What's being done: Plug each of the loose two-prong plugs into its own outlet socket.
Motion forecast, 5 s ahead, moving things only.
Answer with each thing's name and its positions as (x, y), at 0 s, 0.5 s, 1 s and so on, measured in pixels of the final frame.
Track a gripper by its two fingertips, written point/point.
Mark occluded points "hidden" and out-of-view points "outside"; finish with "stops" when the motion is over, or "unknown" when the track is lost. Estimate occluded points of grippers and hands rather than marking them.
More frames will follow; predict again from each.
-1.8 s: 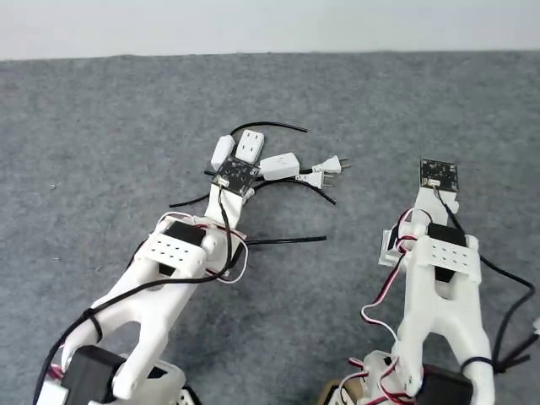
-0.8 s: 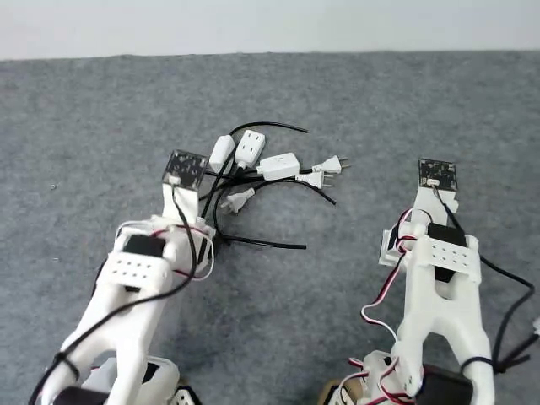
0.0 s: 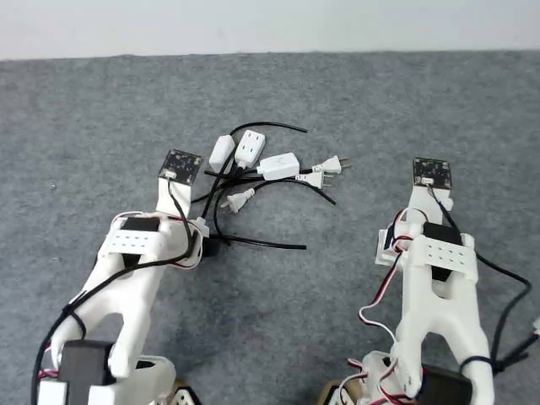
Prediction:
white outlet socket with black cord: (192, 239) (183, 231) (189, 234) (191, 234) (192, 234) (192, 234) (193, 235) (192, 236) (192, 244) (199, 266) (201, 281)
left gripper: (173, 235)/(219, 248) (169, 230)/(194, 242) (175, 231)/(201, 244) (165, 229)/(198, 242) (167, 229)/(204, 245) (172, 230)/(204, 246) (176, 232)/(206, 246) (178, 231)/(208, 243) (179, 239)/(207, 248) (185, 261)/(213, 267) (185, 277)/(229, 283)

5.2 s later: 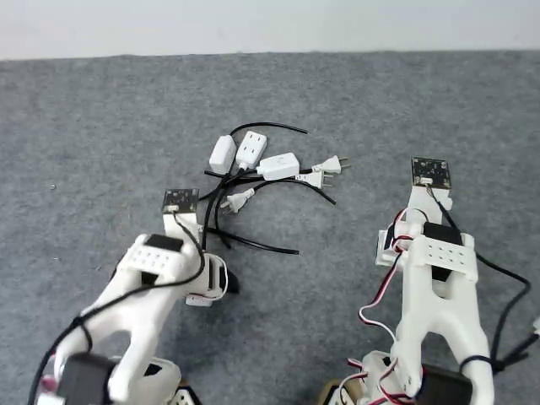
white two-prong plug with black cord: (189, 225) (189, 225) (189, 225) (189, 225) (189, 225) (189, 225) (194, 225) (246, 239) (283, 251) (289, 254) (294, 256)
left gripper: (183, 282)/(238, 288) (171, 280)/(232, 275) (141, 275)/(203, 264) (142, 272)/(203, 266) (142, 271)/(203, 267) stops
right gripper: (408, 250)/(417, 251) (383, 246)/(392, 247) (331, 236)/(340, 234) (304, 236)/(315, 223) (290, 244)/(303, 224) (288, 254)/(299, 237) (292, 261)/(298, 252) (353, 255)/(357, 249) (377, 245)/(386, 242) (354, 236)/(371, 241) (320, 233)/(344, 242)

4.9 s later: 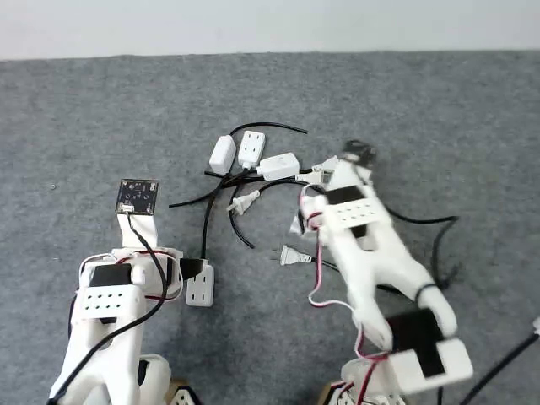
white two-prong plug with black cord: (294, 256) (294, 256) (294, 256) (293, 254) (291, 250) (300, 245) (330, 239) (338, 237) (335, 238) stops
right gripper: (322, 232)/(346, 242) (314, 237)/(338, 243) (321, 245)/(342, 249) (320, 251)/(335, 255) (312, 252)/(321, 256) (322, 244)/(330, 250) (353, 236)/(361, 241) (362, 232)/(376, 236) (360, 226)/(378, 236) (351, 225)/(369, 237) (346, 227)/(357, 236)

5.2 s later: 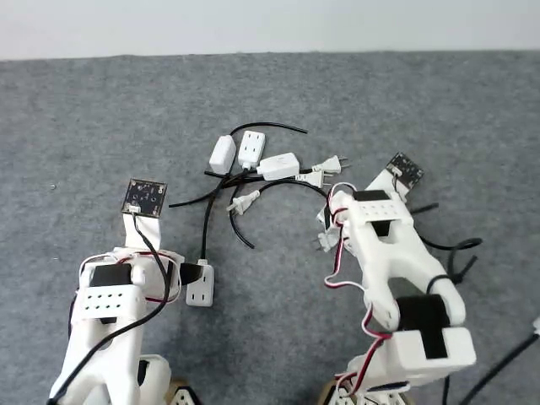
white outlet socket with black cord: (200, 284) (200, 284) (200, 284) (200, 284) (200, 284) (200, 284) (200, 284) (201, 277) (224, 269) (257, 270) (257, 266)
white two-prong plug with black cord: (332, 240) (332, 245) (337, 258) (336, 261) (334, 262) (335, 261) (334, 258) (334, 257) (335, 256) stops
left gripper: (142, 267)/(203, 271) (142, 267)/(203, 272) (142, 267)/(203, 272) (142, 267)/(203, 272) (142, 267)/(203, 272) (159, 261)/(220, 270) (172, 279)/(223, 288) (186, 276)/(222, 282) (210, 267)/(240, 270) (237, 269)/(273, 269) (221, 267)/(268, 263)
right gripper: (346, 228)/(354, 235) (344, 228)/(351, 233) (340, 237)/(347, 237) (335, 240)/(343, 239) (334, 240)/(342, 240) (335, 239)/(343, 239) (336, 237)/(343, 237) (336, 236)/(343, 236) stops

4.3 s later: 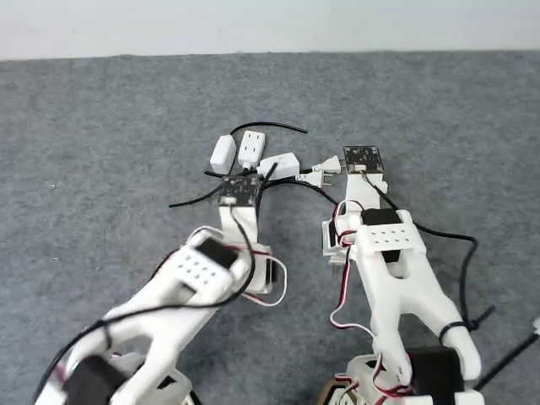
white outlet socket with black cord: (257, 272) (257, 268) (257, 264) stops
white two-prong plug with black cord: (337, 255) (335, 253) (333, 251) (319, 249) (275, 254) (258, 268) hidden (263, 267) stops
left gripper: (243, 270)/(274, 272) (228, 268)/(270, 265) (212, 266)/(266, 259) (196, 266)/(249, 258) (183, 262)/(203, 266) (192, 261)/(204, 272) (194, 292)/(206, 304) (173, 272)/(188, 280) (165, 271)/(181, 277) (156, 270)/(175, 275) (153, 269)/(172, 273)
right gripper: (339, 235)/(347, 235) (336, 233)/(344, 233) (333, 232)/(341, 232) (318, 231)/(326, 230) (269, 241)/(276, 237) (248, 259)/(255, 253) (248, 262)/(255, 256) (256, 251)/(262, 246) (257, 250)/(264, 244) stops

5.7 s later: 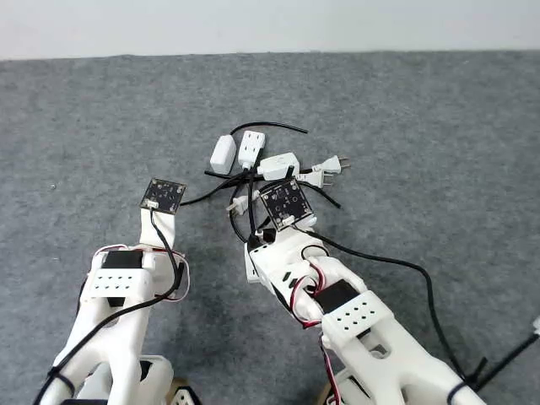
right gripper: (258, 246)/(266, 242) (257, 251)/(267, 244) (256, 255)/(269, 246) (254, 259)/(270, 247) (251, 265)/(272, 248) (247, 273)/(272, 259) (241, 271)/(266, 259) (302, 254)/(328, 249) (408, 230)/(435, 235) outside outside

